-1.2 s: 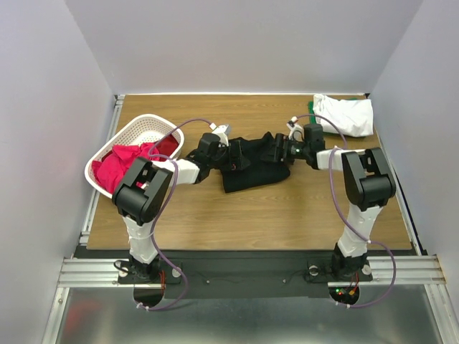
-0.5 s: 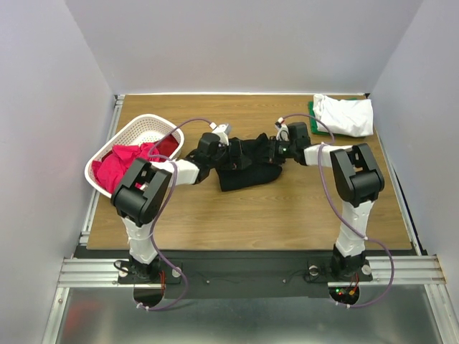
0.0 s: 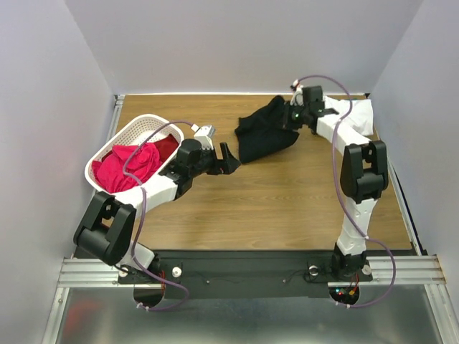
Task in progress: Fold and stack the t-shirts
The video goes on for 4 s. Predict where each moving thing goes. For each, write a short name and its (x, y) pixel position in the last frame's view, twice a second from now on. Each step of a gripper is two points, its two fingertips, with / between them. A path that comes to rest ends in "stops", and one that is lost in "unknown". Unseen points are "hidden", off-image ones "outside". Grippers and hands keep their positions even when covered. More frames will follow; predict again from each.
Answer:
black t-shirt: (268, 132) (300, 98) (329, 83) (340, 94) (343, 108) (343, 111) stops
left gripper: (223, 143)/(240, 164) (221, 152)/(235, 174) (221, 156)/(235, 179) (221, 157)/(235, 180) (221, 158)/(235, 181) (219, 156)/(233, 179) (215, 153)/(230, 174) (200, 147)/(219, 164) (188, 147)/(207, 162)
right gripper: (281, 124)/(285, 107) (307, 94)/(314, 78) (336, 80)/(346, 66) (349, 92)/(358, 78) (348, 111)/(357, 90) (349, 112)/(358, 87) (363, 100)/(375, 73) (309, 140)/(317, 111) (280, 168)/(288, 140)

